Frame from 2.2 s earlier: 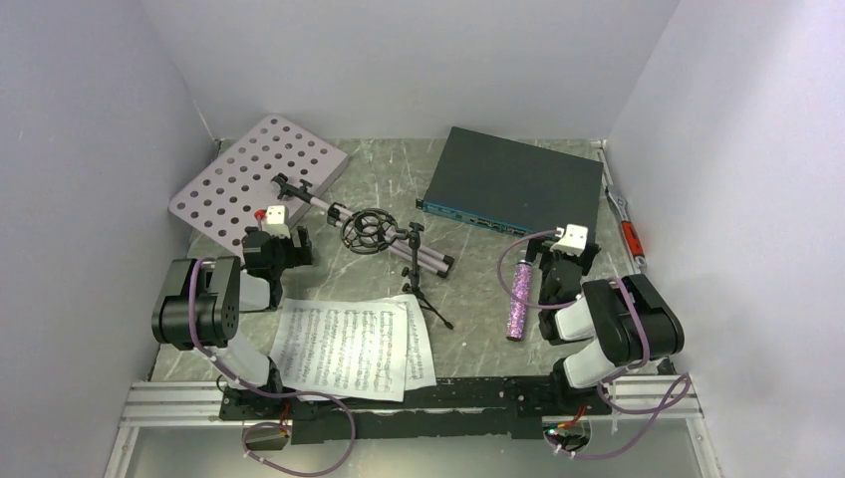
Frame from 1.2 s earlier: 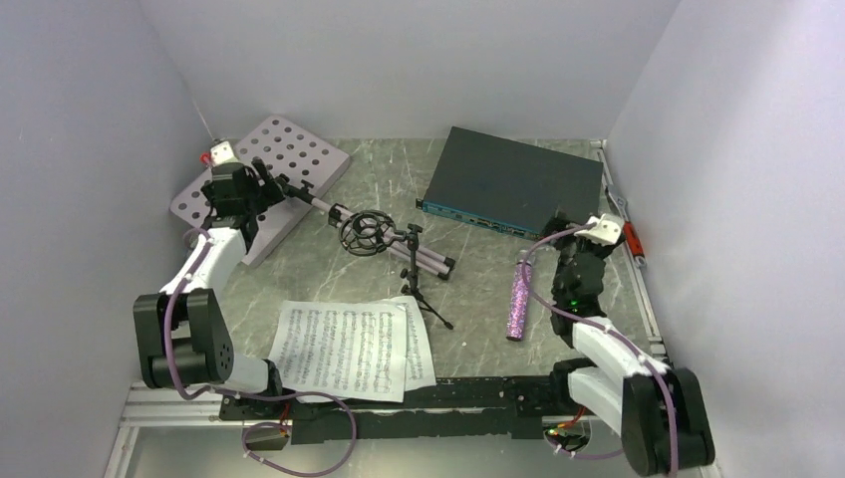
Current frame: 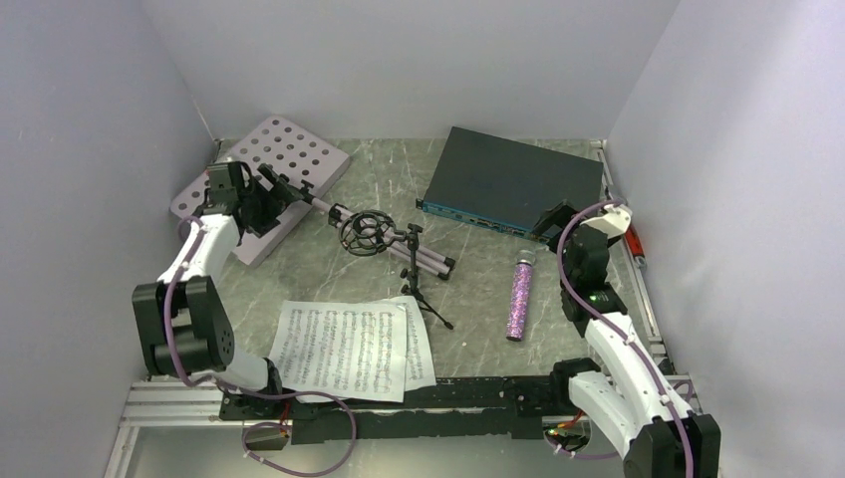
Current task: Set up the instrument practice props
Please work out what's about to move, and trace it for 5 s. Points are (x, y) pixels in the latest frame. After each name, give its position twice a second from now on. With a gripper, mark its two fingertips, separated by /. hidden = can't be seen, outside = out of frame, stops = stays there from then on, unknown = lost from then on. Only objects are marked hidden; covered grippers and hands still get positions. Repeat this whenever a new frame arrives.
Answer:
lilac perforated music stand: (281, 194) (281, 194) (281, 194) (281, 194) (281, 194) (281, 194) (282, 194) (283, 193) (281, 192) (276, 186) (270, 171)
robot's left gripper: (279, 221)/(301, 197) (315, 223)/(332, 201) (323, 214)/(331, 201) (326, 212)/(330, 202) (322, 214)/(333, 197) (323, 210)/(332, 197) (325, 208)/(329, 202) (328, 210)/(333, 202) (328, 210)/(333, 202) (328, 204)/(334, 198) (330, 197)/(336, 191)
robot's right gripper: (546, 211)/(578, 231) (514, 216)/(546, 227) (476, 213)/(504, 216) (432, 229)/(453, 226) (406, 237)/(423, 233) (404, 239)/(422, 235) (399, 243)/(415, 238) stops

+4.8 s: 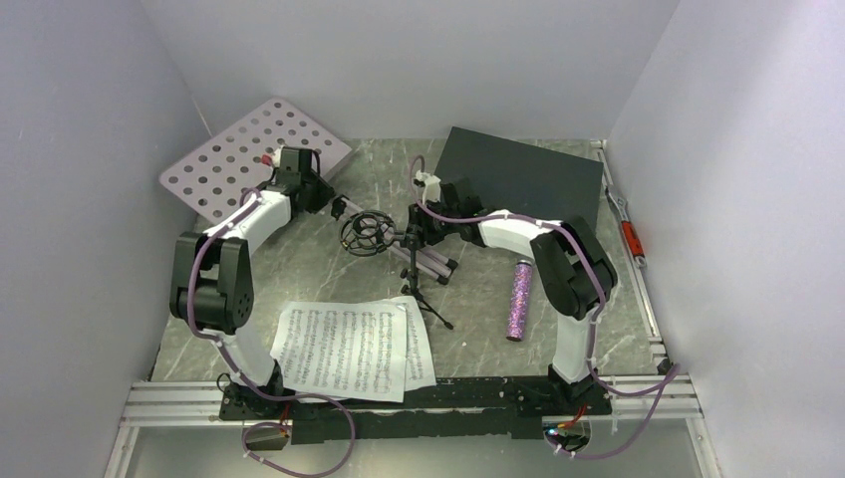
lilac perforated music stand: (272, 178) (268, 167) (280, 197) (281, 198) (280, 197) (280, 197) (280, 197) (277, 192) (265, 169) (261, 150) (303, 140)
robot's left gripper: (329, 200)/(335, 194) (333, 186)/(340, 181) (373, 144)/(373, 144) (315, 189)/(340, 166) (313, 218)/(326, 194) (324, 213)/(329, 200) (331, 207)/(332, 202) (330, 207)/(332, 202) (328, 188)/(332, 183) (329, 174)/(334, 170) (355, 184)/(360, 181)
robot's right gripper: (401, 244)/(410, 240) (401, 241)/(409, 237) (400, 244)/(409, 239) (400, 244)/(409, 239) (401, 245)/(409, 241) (400, 246)/(409, 241) (400, 246)/(409, 241) (400, 246)/(409, 242) (395, 244)/(402, 240) (383, 240)/(391, 234) (366, 236)/(375, 228)

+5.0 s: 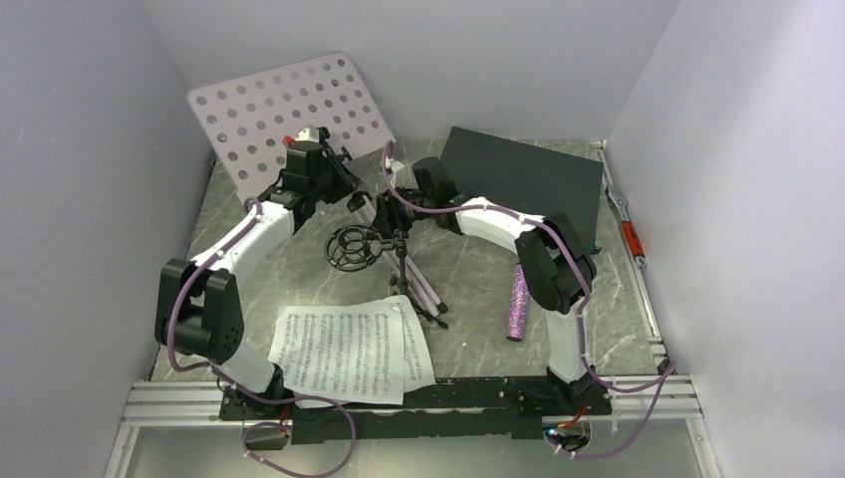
lilac perforated music stand: (302, 140) (307, 136) (306, 140) (305, 141) (301, 134) (293, 98) (294, 77) (322, 69) (308, 78) (312, 84) (311, 85)
black microphone stand with shock mount: (378, 263) (371, 266) (358, 273) stops
robot's left gripper: (355, 184)/(360, 181) (356, 185)/(362, 182) (354, 190)/(360, 187) (353, 190)/(359, 187) (351, 183)/(357, 180) (351, 149)/(357, 147) (351, 135)/(357, 134) (360, 121)/(367, 122) (352, 123)/(359, 125) (358, 127)/(365, 129) (360, 127)/(367, 130)
robot's right gripper: (366, 236)/(375, 229) (374, 232)/(394, 217) (376, 235)/(393, 220) (376, 241)/(378, 239) (377, 232)/(378, 231) (374, 205)/(376, 204) (370, 194)/(371, 192) (361, 185)/(363, 183) (356, 182)/(358, 180) (363, 186)/(365, 184) (367, 186)/(369, 184)

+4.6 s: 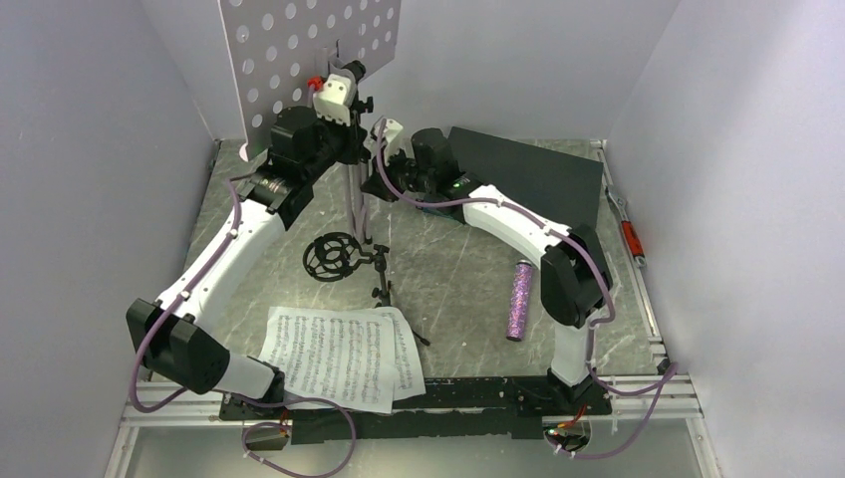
lilac perforated music stand: (313, 85) (310, 86) (307, 87) (305, 85) (300, 85) (290, 85) (281, 86) (273, 88) (262, 90) (248, 93) (234, 98)
robot's left gripper: (359, 127)/(366, 130) (361, 128)/(368, 131) (357, 128)/(364, 130) (352, 123)/(360, 125) (349, 115)/(357, 118) (342, 112)/(350, 115) (336, 111)/(345, 113) (327, 113)/(336, 114) (314, 115)/(323, 116) (293, 109)/(302, 109) (271, 108)/(280, 107)
robot's right gripper: (364, 186)/(366, 184) (368, 188)/(370, 185) (370, 187)/(372, 185) (374, 192)/(376, 189) (378, 196)/(380, 194) (380, 200)/(382, 198) (380, 203)/(382, 201) (377, 205)/(378, 203) (368, 210)/(371, 207) (355, 201)/(359, 197) (341, 194)/(345, 190)

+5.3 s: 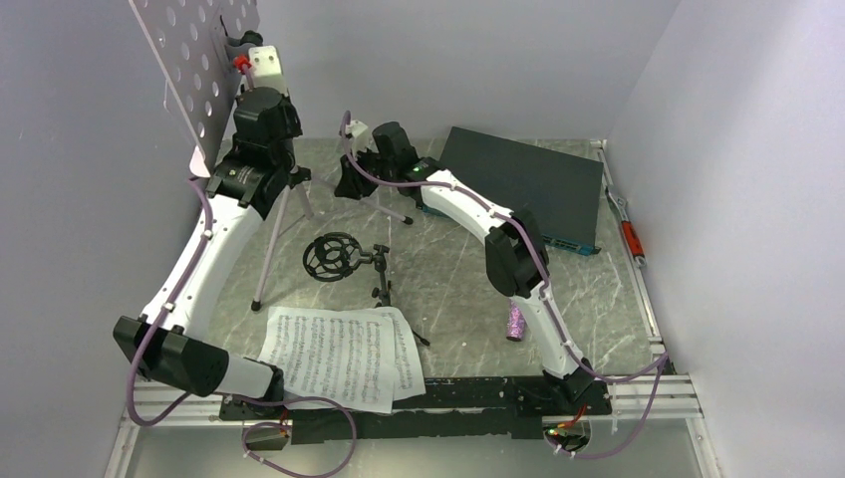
lilac perforated music stand: (227, 100) (227, 100) (229, 100) (231, 99) (233, 98) (234, 98) (234, 98) (234, 98) (231, 96) (235, 94) (248, 102)
robot's left gripper: (268, 106)/(277, 105) (264, 104)/(272, 102) (253, 102)/(284, 97) (267, 132)/(311, 129) (269, 208)/(309, 201) (250, 198)/(285, 188) (261, 154)/(287, 155) (275, 128)/(292, 134) (293, 127)/(303, 131) (292, 122)/(296, 125) (298, 126)/(304, 128)
robot's right gripper: (338, 192)/(343, 188) (334, 190)/(343, 184) (338, 187)/(346, 181) (339, 188)/(347, 182) (345, 191)/(354, 184) (348, 192)/(357, 186) (350, 198)/(360, 189) (349, 204)/(364, 192) (350, 207)/(366, 193) (352, 212)/(368, 198) (349, 205)/(368, 191)

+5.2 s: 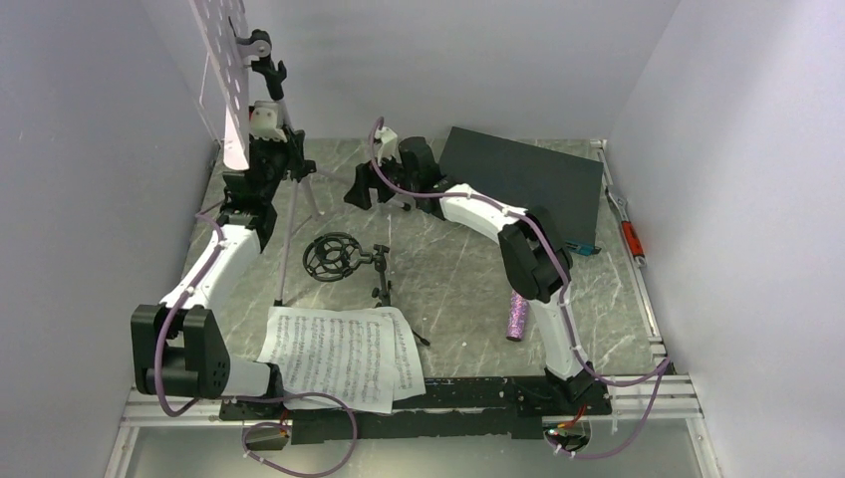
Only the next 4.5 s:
lilac perforated music stand: (252, 108) (246, 114) (246, 114) (245, 115) (244, 115) (244, 116) (244, 118) (245, 113) (251, 89) (271, 71)
robot's left gripper: (293, 130)/(300, 131) (276, 132)/(283, 131) (275, 133)/(282, 132) (275, 135)/(283, 134) (277, 136)/(285, 136) (280, 139)/(288, 138) (276, 141)/(284, 140) (266, 139)/(274, 137) (263, 134)/(271, 131) (272, 127)/(281, 124)
robot's right gripper: (344, 200)/(364, 186) (338, 196)/(359, 183) (318, 216)/(328, 208) (293, 231)/(298, 225) (284, 237)/(288, 232) (278, 234)/(280, 229) (283, 232)/(284, 232) (297, 226)/(298, 226) (312, 216)/(313, 216) (335, 201)/(336, 201)

